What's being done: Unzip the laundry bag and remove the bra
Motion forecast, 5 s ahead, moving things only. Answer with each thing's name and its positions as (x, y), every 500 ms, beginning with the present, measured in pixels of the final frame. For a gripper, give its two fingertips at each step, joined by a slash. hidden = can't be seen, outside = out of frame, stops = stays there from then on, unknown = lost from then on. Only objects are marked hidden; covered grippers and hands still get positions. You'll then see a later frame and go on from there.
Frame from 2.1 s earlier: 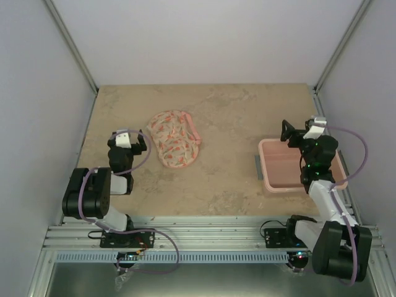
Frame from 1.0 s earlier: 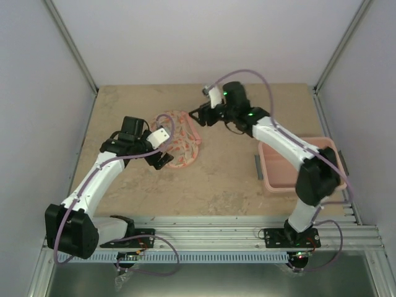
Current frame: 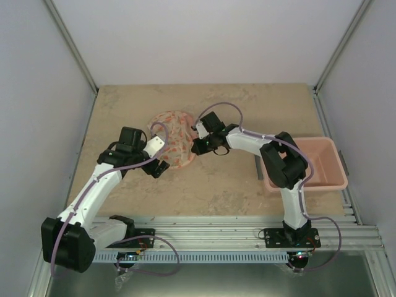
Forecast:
pink floral laundry bag: (173, 139) (173, 149) (174, 175) (173, 176) (174, 174) (174, 171) (174, 153) (163, 157) (158, 178) (162, 159) (159, 163)
robot's left gripper: (153, 151)/(169, 166) (137, 141)/(157, 145) (147, 160)/(162, 156) (136, 165)/(148, 157) (145, 172)/(151, 167) (149, 161)/(149, 161) (164, 136)/(165, 136) (156, 143)/(156, 143) (156, 159)/(156, 159) (153, 149)/(162, 170) (158, 161)/(161, 175)
robot's right gripper: (192, 151)/(192, 151) (190, 162)/(190, 162) (199, 184)/(199, 184) (199, 183)/(199, 183) (199, 182)/(199, 182) (197, 180)/(204, 176) (192, 149)/(200, 137) (186, 150)/(190, 131) (175, 169)/(177, 156) (181, 174)/(181, 174) (182, 175)/(182, 174)

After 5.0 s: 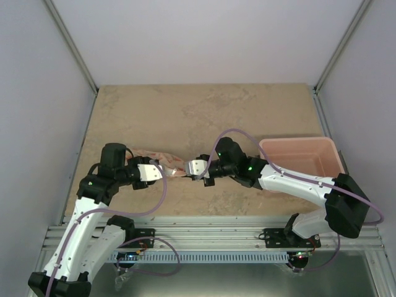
pink floral laundry bag: (158, 163) (153, 147) (123, 114) (118, 108) (119, 109) (121, 112) (132, 123) (160, 154) (177, 168) stops
robot's left gripper: (158, 163)/(161, 174) (155, 157)/(155, 158) (135, 123)/(135, 124) (132, 120)/(132, 120) (132, 120)/(133, 121) (133, 123)/(133, 123) (140, 133)/(140, 133) (161, 165)/(163, 170) (158, 154)/(168, 179) (160, 154)/(167, 170) (162, 164)/(162, 164)
robot's right gripper: (182, 175)/(182, 174) (180, 168)/(180, 154) (179, 154)/(183, 142) (155, 143)/(161, 129) (155, 136)/(157, 132) (159, 137)/(159, 137) (182, 128)/(182, 128) (179, 159)/(179, 159) (174, 163)/(174, 163) (168, 165)/(168, 165) (169, 164)/(169, 164)

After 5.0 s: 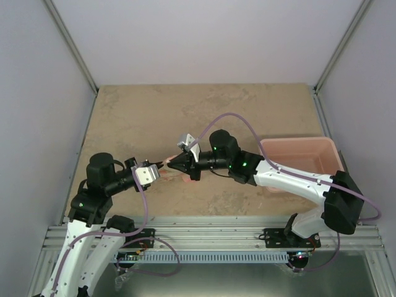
pink floral laundry bag: (175, 169) (178, 165) (183, 162) (187, 164) (181, 172) (183, 171) (184, 169) (181, 167) (174, 167) stops
robot's left gripper: (162, 164)/(162, 164) (160, 162)/(160, 162) (161, 159)/(161, 159) (157, 150)/(170, 175) (158, 150)/(167, 166) (162, 162)/(162, 162) (164, 164)/(164, 164) (160, 160)/(167, 175) (158, 154)/(167, 172) (163, 169)/(163, 169) (165, 170)/(165, 171)
robot's right gripper: (169, 164)/(169, 164) (189, 153)/(189, 153) (199, 150)/(199, 150) (178, 151)/(178, 151) (169, 161)/(169, 161) (173, 159)/(173, 159) (195, 156)/(195, 156) (187, 152)/(187, 152) (173, 158)/(173, 158) (176, 170)/(176, 170) (185, 168)/(185, 168)

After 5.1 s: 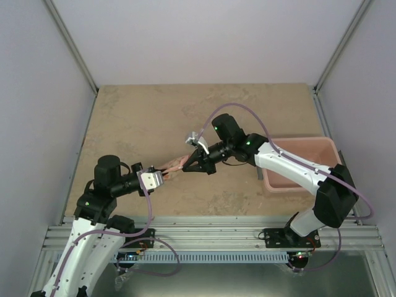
pink floral laundry bag: (173, 167) (174, 169) (176, 171) (178, 175) (178, 180) (177, 184) (176, 185) (177, 184) (177, 183) (184, 186) (184, 168)
robot's left gripper: (166, 170)/(166, 171) (164, 173)/(165, 173) (162, 166)/(168, 188) (162, 160)/(168, 180) (174, 170)/(174, 190) (177, 176)/(174, 196) (177, 188)/(175, 193) (173, 189)/(173, 189) (175, 180)/(174, 186) (174, 141)/(181, 164) (177, 166)/(179, 190)
robot's right gripper: (185, 168)/(185, 168) (177, 164)/(177, 164) (172, 152)/(172, 152) (188, 180)/(188, 180) (184, 183)/(184, 183) (182, 190)/(182, 190) (181, 193)/(181, 193) (191, 202)/(191, 202) (194, 209)/(194, 209) (187, 203)/(187, 203) (180, 183)/(180, 183)

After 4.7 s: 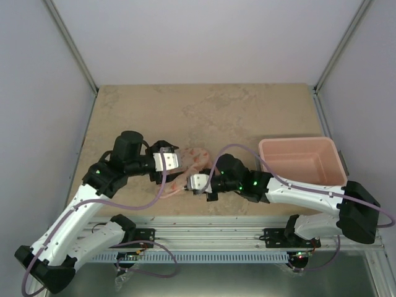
pink floral laundry bag: (186, 171) (184, 166) (183, 163) (192, 162) (199, 162) (192, 172) (182, 182) (176, 185) (183, 180) (180, 182) (162, 194)
robot's left gripper: (178, 148)/(182, 172) (176, 171)/(178, 190) (173, 178)/(173, 178) (172, 174)/(172, 175) (172, 174)/(172, 174) (166, 173)/(169, 196) (169, 166)/(174, 185) (170, 177)/(170, 177) (168, 176)/(168, 177) (163, 173)/(166, 185) (174, 168)/(178, 191)
robot's right gripper: (185, 189)/(185, 189) (178, 181)/(178, 181) (182, 177)/(182, 177) (204, 166)/(204, 166) (214, 159)/(214, 159) (192, 168)/(192, 168) (178, 177)/(178, 177) (179, 176)/(179, 176) (208, 159)/(208, 159) (209, 165)/(209, 165) (181, 174)/(181, 174)

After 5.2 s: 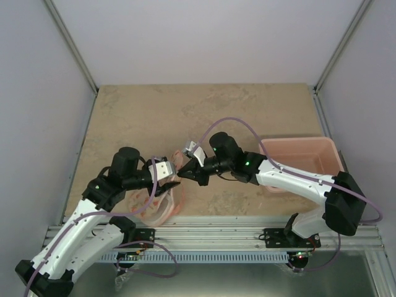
pink floral laundry bag: (158, 193) (155, 195) (165, 182) (171, 177) (165, 187) stops
robot's left gripper: (174, 166)/(179, 183) (176, 175)/(176, 175) (176, 177)/(176, 177) (174, 177)/(174, 178) (174, 179)/(174, 180) (173, 183)/(173, 183) (175, 184)/(175, 185) (187, 182)/(188, 197) (141, 136)/(164, 147) (106, 152)/(128, 144) (105, 150)/(128, 143)
robot's right gripper: (178, 174)/(178, 174) (179, 173)/(179, 173) (197, 161)/(197, 161) (211, 164)/(211, 164) (204, 172)/(204, 172) (200, 174)/(200, 174) (204, 162)/(209, 155) (209, 158)/(214, 149) (185, 185)/(188, 169) (173, 213)/(171, 189) (172, 202)/(171, 192)

